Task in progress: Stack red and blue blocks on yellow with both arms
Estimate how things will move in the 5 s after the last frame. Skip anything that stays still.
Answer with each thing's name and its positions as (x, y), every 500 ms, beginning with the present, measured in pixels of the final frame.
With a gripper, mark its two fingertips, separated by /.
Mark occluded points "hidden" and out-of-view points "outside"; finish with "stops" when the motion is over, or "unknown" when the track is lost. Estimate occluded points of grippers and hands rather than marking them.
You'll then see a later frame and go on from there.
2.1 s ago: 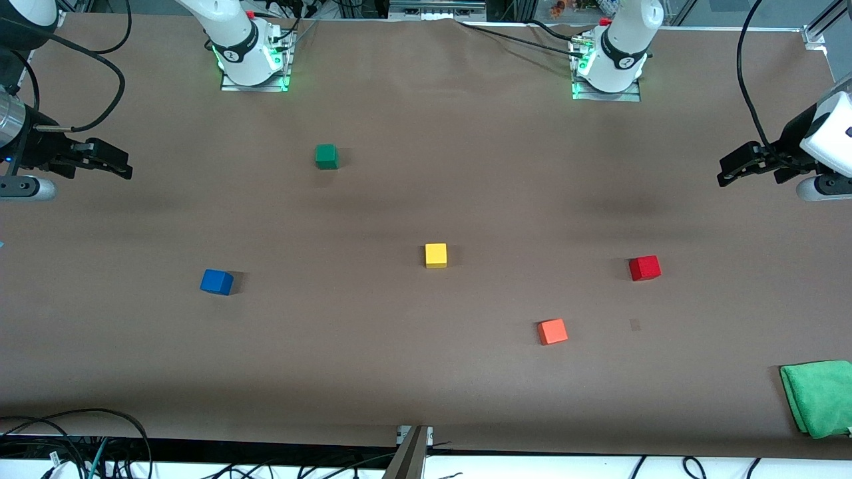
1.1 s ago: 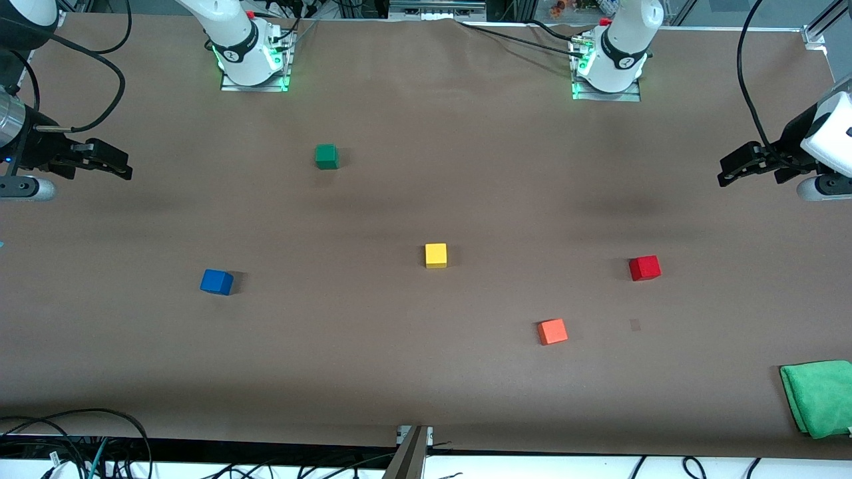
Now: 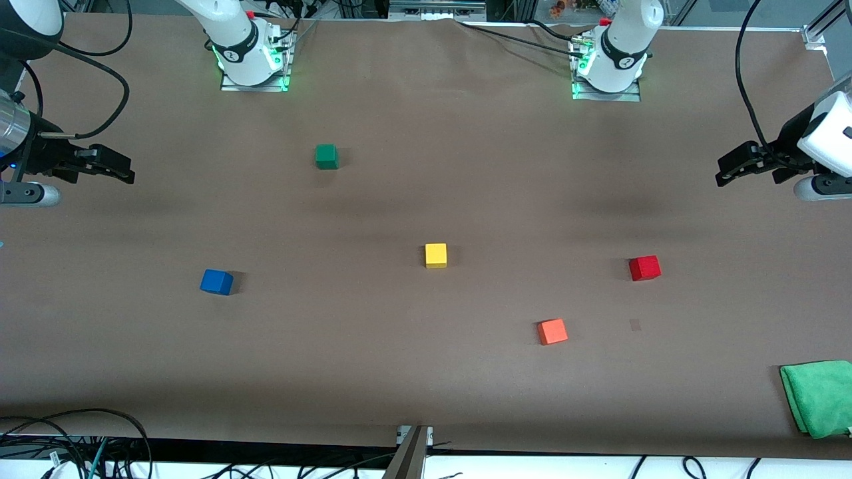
robot's left gripper: (720, 181)/(772, 178) (709, 173)/(762, 172) (713, 173)/(766, 171) (718, 176)/(772, 174) (731, 194)/(783, 189) (708, 212)/(756, 207) (678, 250)/(719, 245) (653, 275)/(689, 269) (635, 273)/(668, 267) (630, 271)/(662, 265) (632, 269)/(651, 265)
robot's right gripper: (78, 178)/(130, 179) (78, 178)/(130, 179) (78, 178)/(130, 179) (80, 180)/(131, 181) (95, 192)/(144, 193) (116, 233)/(162, 234) (149, 273)/(190, 274) (174, 285)/(211, 288) (184, 286)/(220, 290) (191, 281)/(226, 284) (192, 281)/(227, 284)

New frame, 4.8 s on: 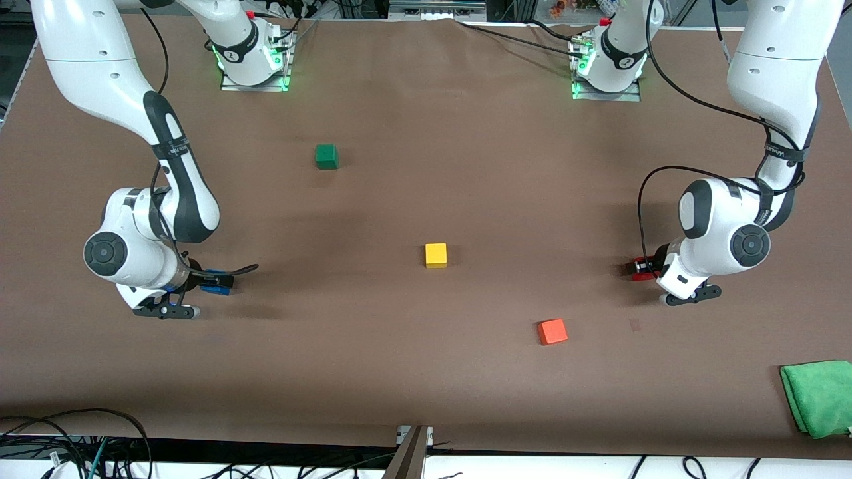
blue block: (217, 282) (215, 281) (200, 276) (185, 270) (173, 265) (168, 260) (165, 258) (165, 258) (165, 258) (169, 257) (218, 259)
red block: (644, 267) (647, 269) hidden hidden hidden hidden hidden hidden hidden (437, 253) (437, 253)
robot's left gripper: (630, 269)/(655, 264) (634, 269)/(655, 265) (588, 274)/(611, 272) (506, 266)/(529, 264) (447, 258)/(469, 254) (429, 253)/(450, 250) (425, 251)/(446, 248) (424, 251)/(447, 248) (413, 251)/(449, 245) (451, 275)/(491, 264) (540, 269)/(583, 252)
robot's right gripper: (192, 281)/(227, 284) (201, 282)/(227, 284) (203, 283)/(223, 285) (185, 280)/(207, 282) (148, 260)/(174, 261) (142, 258)/(169, 259) (147, 258)/(173, 259) (147, 258)/(173, 259) (147, 258)/(174, 259) (151, 258)/(178, 258) (202, 261)/(228, 261)

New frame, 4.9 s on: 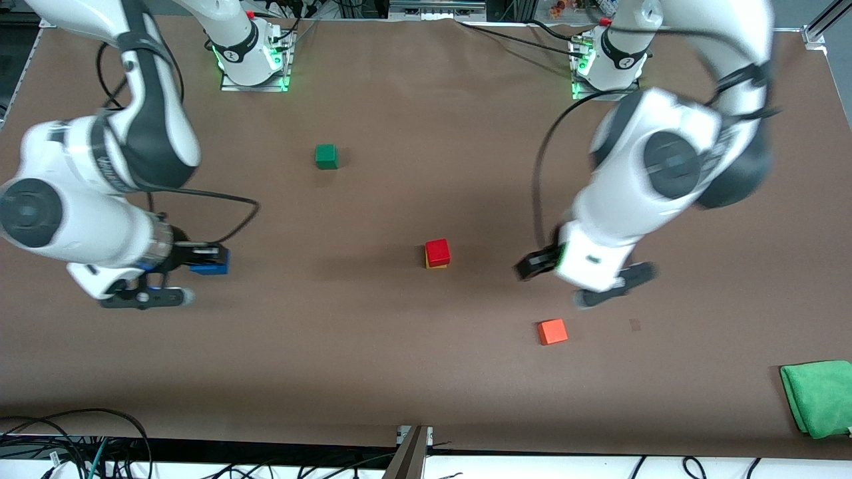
blue block: (209, 259) (289, 254) (369, 248) (408, 249) (429, 248) (438, 250) (440, 255) (438, 250) stops
robot's left gripper: (527, 273)/(569, 256) (665, 216)/(715, 203) (750, 177)/(800, 168) (745, 189)/(795, 181) (741, 194)/(790, 187) stops
robot's right gripper: (194, 261)/(220, 260) (282, 261)/(307, 261) (356, 250)/(381, 251) (393, 259)/(417, 258) (411, 251)/(434, 249) (423, 251)/(446, 248) (426, 256)/(450, 253) (425, 249)/(449, 246) stops

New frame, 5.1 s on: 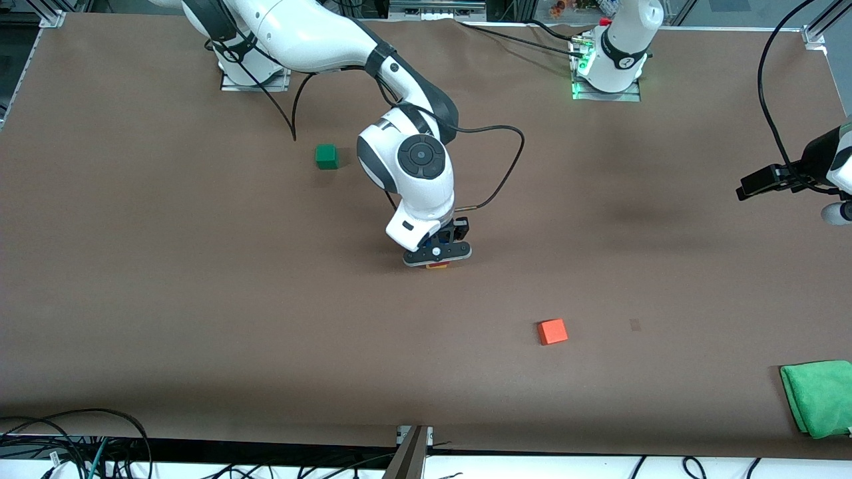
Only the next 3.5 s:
robot's right gripper: (425, 248)/(447, 245) (424, 248)/(447, 245) (419, 246)/(458, 240) (387, 233)/(431, 226) (228, 248)/(279, 238) (106, 214)/(159, 214) (65, 165)/(118, 169) (69, 161)/(121, 166)

